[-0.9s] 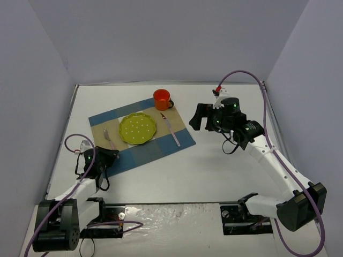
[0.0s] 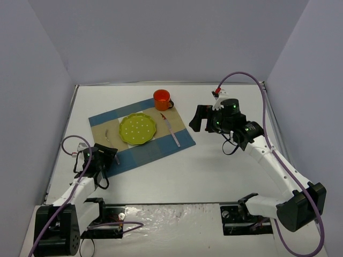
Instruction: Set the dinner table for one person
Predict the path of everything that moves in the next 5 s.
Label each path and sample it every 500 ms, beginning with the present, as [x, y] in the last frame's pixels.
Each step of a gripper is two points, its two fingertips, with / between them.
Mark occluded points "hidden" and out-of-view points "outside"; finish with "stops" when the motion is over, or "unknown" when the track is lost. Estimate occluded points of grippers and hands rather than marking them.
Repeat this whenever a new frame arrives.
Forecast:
robot's left gripper: [112, 158]/[115, 151] [99, 161]/[106, 152] [101, 135]/[106, 132] [104, 136]/[107, 135] [103, 138]/[105, 138] [99, 139]/[101, 139] [103, 137]/[103, 137] [108, 128]/[108, 128] [106, 132]/[106, 131] [102, 132]/[105, 130] [100, 134]/[102, 133]
robot's right gripper: [190, 124]/[206, 123] [190, 125]/[207, 124] [191, 125]/[208, 124] [195, 123]/[211, 123] [196, 123]/[212, 123] [196, 123]/[213, 123] stops

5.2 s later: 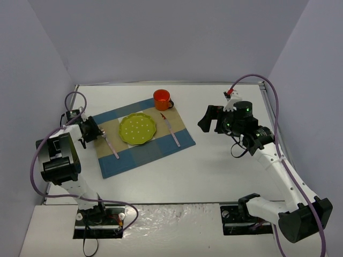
robot's left gripper: [98, 137]/[102, 134] [104, 141]/[116, 135] [107, 147]/[114, 144] [112, 145]/[112, 145] [111, 149]/[112, 149] [111, 149]/[112, 149] [111, 150]/[112, 150] [109, 154]/[113, 153] [86, 135]/[106, 127] [56, 157]/[80, 146] [49, 175]/[74, 164]
robot's right gripper: [199, 124]/[215, 123] [199, 124]/[216, 123] [200, 125]/[217, 124] [201, 126]/[217, 125] [201, 126]/[217, 125] [201, 126]/[218, 126] [202, 126]/[218, 125] [202, 127]/[219, 126] [214, 120]/[233, 119] [247, 118]/[270, 122] [256, 132]/[280, 136]

